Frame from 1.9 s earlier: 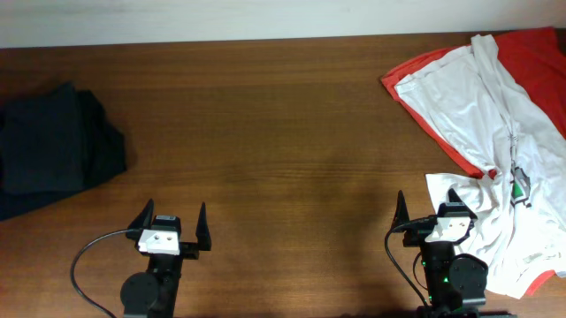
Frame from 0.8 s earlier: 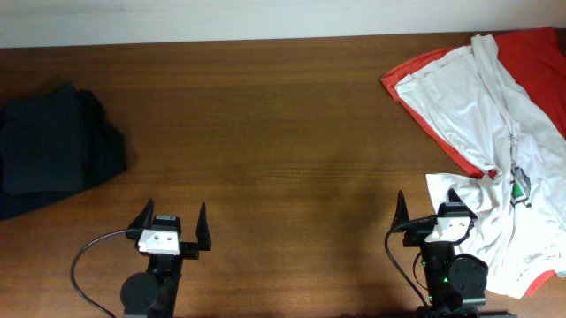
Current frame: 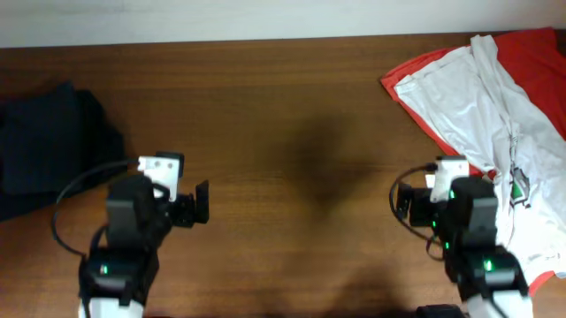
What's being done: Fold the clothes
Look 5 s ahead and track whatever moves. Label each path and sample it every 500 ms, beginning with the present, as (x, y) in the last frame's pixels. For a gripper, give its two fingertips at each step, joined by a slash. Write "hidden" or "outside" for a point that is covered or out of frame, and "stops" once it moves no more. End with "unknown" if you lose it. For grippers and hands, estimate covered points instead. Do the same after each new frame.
white printed T-shirt: (502, 159) (502, 159) (501, 148) (495, 141) (486, 141) (486, 138) (492, 133) (483, 131) (412, 140) (356, 154) (359, 153)
red printed T-shirt: (504, 133) (504, 133) (503, 130) (502, 127) (501, 125) (500, 124) (499, 125) (498, 125) (493, 124) stops
robot's left gripper: (157, 179)/(205, 184) (160, 176)/(206, 181) (160, 176)/(206, 181) (157, 175)/(204, 179) (157, 174)/(204, 178) (157, 175)/(203, 179) (157, 175)/(203, 179) (156, 172)/(203, 176) (156, 166)/(203, 170) (154, 153)/(203, 158) (216, 162)/(249, 166)
robot's right gripper: (402, 185)/(449, 185) (425, 204)/(459, 222) (444, 208)/(444, 208) (511, 114)/(511, 114) (504, 158)/(534, 173) (471, 206)/(476, 209) (552, 115)/(552, 115) outside (430, 76)/(431, 76) (291, 113)/(334, 101) (419, 126)/(465, 141)

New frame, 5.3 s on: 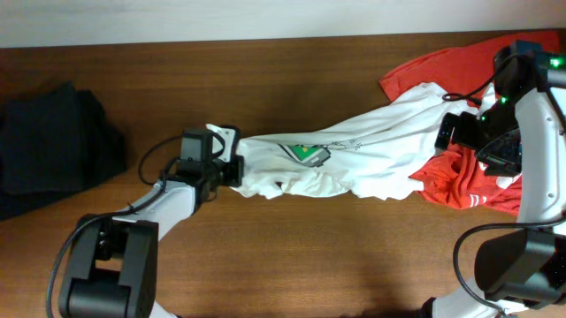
white printed T-shirt: (361, 152) (258, 127) (258, 127) (252, 133) (241, 143) (234, 149) (225, 163) (225, 163) (245, 135) (257, 79) (263, 89)
robot's left gripper: (243, 160)/(243, 160) (194, 159)/(230, 151) (213, 166)/(228, 156) (178, 186)/(178, 186) (159, 210)/(184, 192) (137, 195)/(137, 195) (118, 199)/(118, 199) (118, 199)/(118, 199) (100, 132)/(100, 132) (13, 40)/(13, 40) (59, 5)/(59, 5)
robot's right gripper: (436, 154)/(483, 173) (438, 156)/(486, 173) (438, 156)/(486, 173) (439, 155)/(488, 171) (440, 155)/(488, 171) (416, 154)/(460, 168) (335, 211)/(363, 215) (343, 208)/(361, 212) (409, 109)/(409, 109) (479, 22)/(479, 23) (451, 18)/(452, 18)

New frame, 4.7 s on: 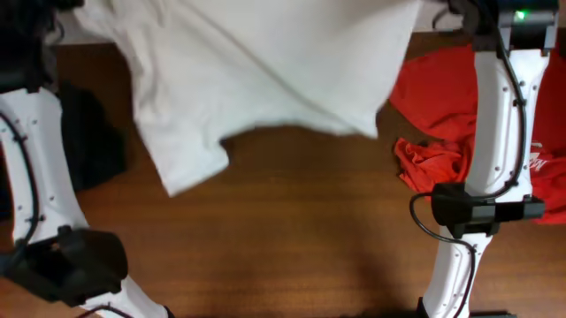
white printed T-shirt: (252, 62) (270, 108) (276, 154) (269, 140) (269, 140) (261, 143) (249, 148) (254, 153) (260, 173) (262, 178) (263, 178)
robot's left gripper: outside (141, 142)/(141, 142) (140, 204)/(140, 204) (149, 143)/(149, 143) (133, 187)/(162, 170) (142, 182)/(142, 182) (99, 168)/(122, 158) (138, 178)/(165, 169) (142, 224)/(168, 211) (136, 94)/(172, 86) (178, 96)/(178, 96)
robot's right gripper: outside (417, 102)/(417, 102) (429, 221)/(429, 221) (408, 153)/(408, 153) (398, 176)/(407, 178) (397, 183)/(404, 185) (392, 171)/(416, 177) (379, 199)/(379, 199) (403, 227)/(403, 227) (387, 164)/(421, 169) (385, 155)/(418, 159)

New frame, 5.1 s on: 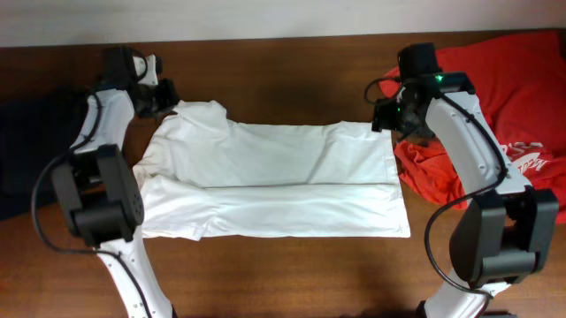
white printed T-shirt: (264, 178) (266, 188) (267, 201) (267, 209) (268, 209) (270, 208) (272, 207) (265, 200) stops
robot's left gripper: (178, 96)/(178, 96) (166, 115)/(166, 115) (162, 173)/(162, 173) (159, 206)/(159, 206) (167, 181)/(168, 181) (154, 198)/(164, 195) (156, 202)/(165, 200) (140, 192)/(161, 184) (182, 185)/(189, 183) (154, 197)/(179, 189) (145, 179)/(171, 170)
robot's right gripper: (378, 126)/(412, 131) (377, 123)/(378, 123) (404, 163)/(405, 163) (403, 189)/(405, 189) (404, 199)/(408, 199) (386, 196)/(404, 197) (390, 182)/(391, 182) (403, 178)/(411, 179) (419, 166)/(433, 169) (385, 203)/(413, 207) (382, 194)/(401, 200)

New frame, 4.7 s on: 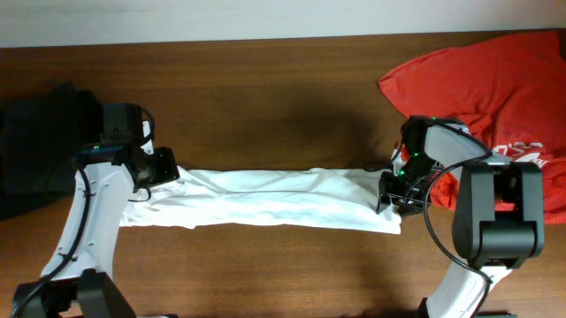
white printed T-shirt: (264, 199) (264, 197) (262, 196) (255, 195) (248, 196) (248, 196) (254, 198) (243, 193) (245, 190) (265, 192) (282, 194)
robot's left gripper: (145, 176)/(171, 167) (145, 179)/(172, 170) (145, 181)/(172, 173) (145, 182)/(172, 173) (145, 182)/(172, 173) (134, 185)/(169, 175) (169, 191)/(182, 188) (127, 176)/(127, 176) (259, 160)/(259, 160) (292, 182)/(316, 190) (238, 154)/(258, 159)
robot's right gripper: (377, 212)/(395, 216) (383, 194)/(405, 200) (396, 203)/(396, 203) (315, 184)/(316, 184) (288, 192)/(293, 191) (337, 179)/(365, 179) (346, 178)/(375, 179) (376, 168)/(405, 172) (377, 168)/(407, 171) (374, 168)/(405, 170) (266, 196)/(280, 191)

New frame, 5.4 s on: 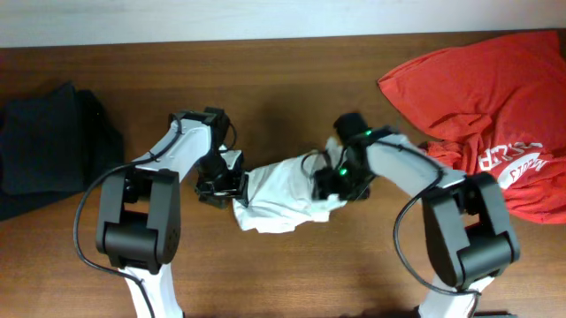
white printed T-shirt: (288, 193) (289, 190) (296, 186) (310, 181) (293, 171) (147, 141) (58, 125) (53, 129) stops
robot's left gripper: (223, 203)/(246, 202) (220, 157)/(251, 155) (215, 157)/(246, 154) (249, 130)/(279, 141) (323, 149)/(326, 151) (154, 73)/(154, 73) outside/(21, 105) (148, 71)/(190, 71) (152, 161)/(200, 163) (131, 245)/(185, 248) (131, 249)/(186, 251)
robot's right gripper: (312, 203)/(337, 202) (310, 204)/(334, 199) (352, 173)/(352, 173) (395, 144)/(425, 146) (400, 168)/(431, 171) (400, 168)/(431, 171) (400, 168)/(431, 171) (379, 158)/(424, 164) (391, 174)/(439, 178) (400, 207)/(447, 212) (401, 191)/(447, 191)

